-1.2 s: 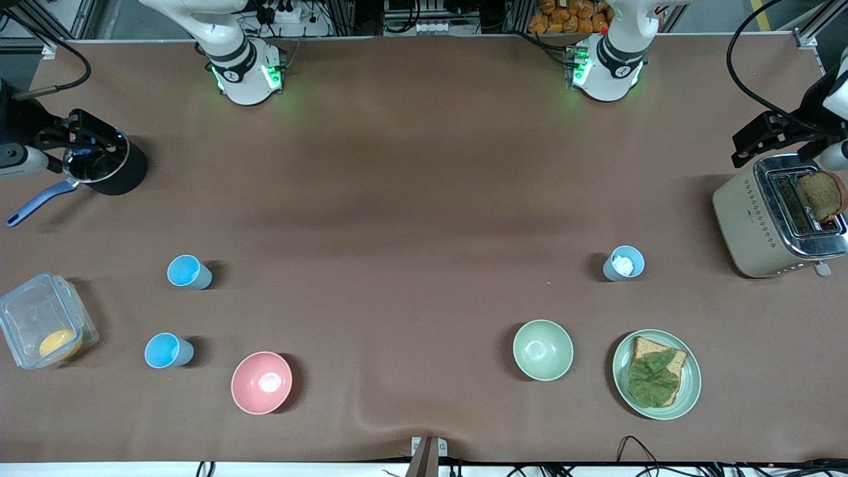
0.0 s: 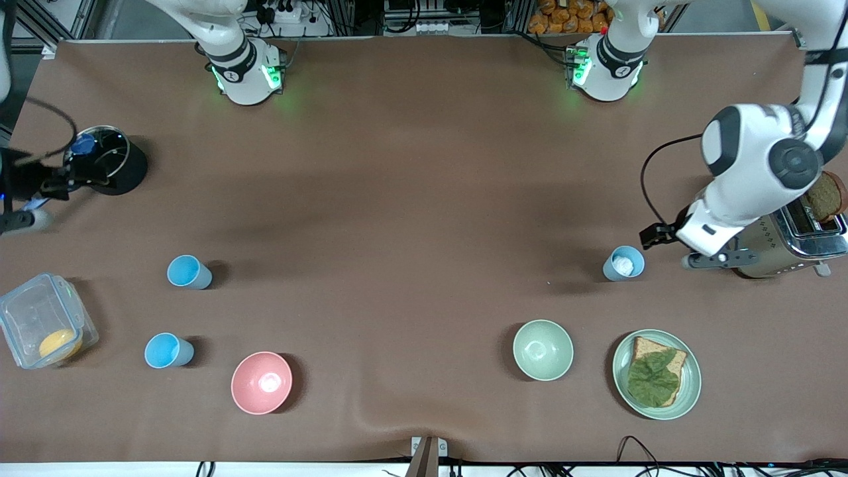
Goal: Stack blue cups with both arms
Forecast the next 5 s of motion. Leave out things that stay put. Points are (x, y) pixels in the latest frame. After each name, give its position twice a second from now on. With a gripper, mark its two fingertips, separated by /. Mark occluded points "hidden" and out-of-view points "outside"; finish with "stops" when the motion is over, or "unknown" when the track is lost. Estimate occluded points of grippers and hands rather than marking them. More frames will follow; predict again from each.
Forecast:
pale blue cup with white contents: (624, 264) (624, 264) (623, 264) (598, 261) (556, 256) (475, 228) (417, 207) (398, 199) stops
bright blue cup: (189, 273) (189, 273) (189, 273) (189, 273) (189, 273) (188, 274) (191, 273) (213, 259) (233, 213) (265, 182) (323, 184)
robot's left gripper: (646, 247)/(686, 244) (632, 254)/(662, 252) (627, 261)/(643, 260) (631, 263)/(632, 263) (566, 254)/(567, 254) (466, 219)/(467, 219) (424, 201)/(425, 200) (408, 192)/(409, 191) (398, 194)/(416, 190) (413, 175)/(453, 163) (548, 204)/(595, 191)
robot's right gripper: (70, 194)/(114, 184) (81, 229)/(111, 223) (103, 256)/(133, 251) (145, 275)/(177, 274) (153, 272)/(184, 272) (167, 274)/(180, 274) (179, 273)/(181, 273) (199, 259)/(201, 259) (216, 211)/(219, 212) (272, 182)/(275, 182) (329, 181)/(331, 182)

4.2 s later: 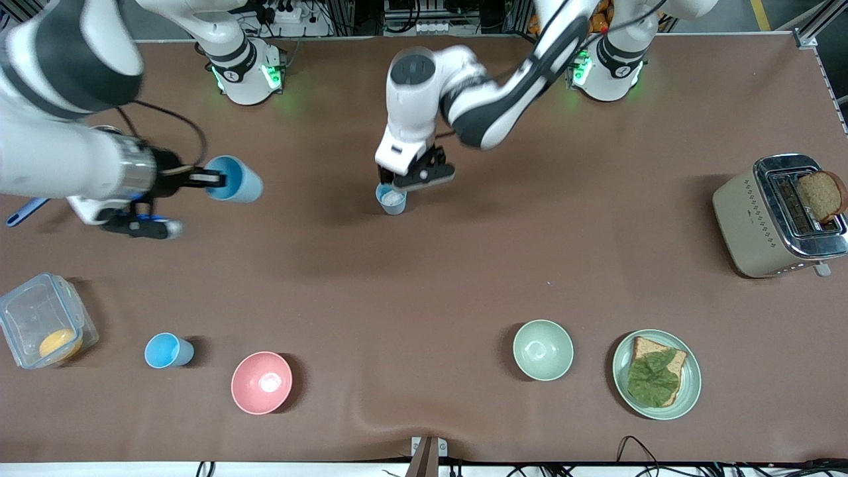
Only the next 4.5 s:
bright blue cup: (235, 180) (293, 183) (352, 186) (384, 183) (393, 182) stops
robot's left gripper: (395, 187)/(425, 180) (469, 184)/(513, 170) (596, 211)/(646, 201) (658, 209)/(712, 201) (721, 175)/(780, 164) (743, 171)/(802, 165) (746, 167)/(806, 161) (740, 163)/(801, 157) stops
robot's right gripper: (221, 181)/(224, 181) (312, 180)/(314, 180) (354, 183)/(356, 184) (374, 173)/(376, 175) (384, 173)/(386, 174) (375, 172)/(389, 181) (301, 171)/(339, 187) (171, 176)/(214, 180) (64, 148)/(120, 146) (40, 164)/(98, 159)

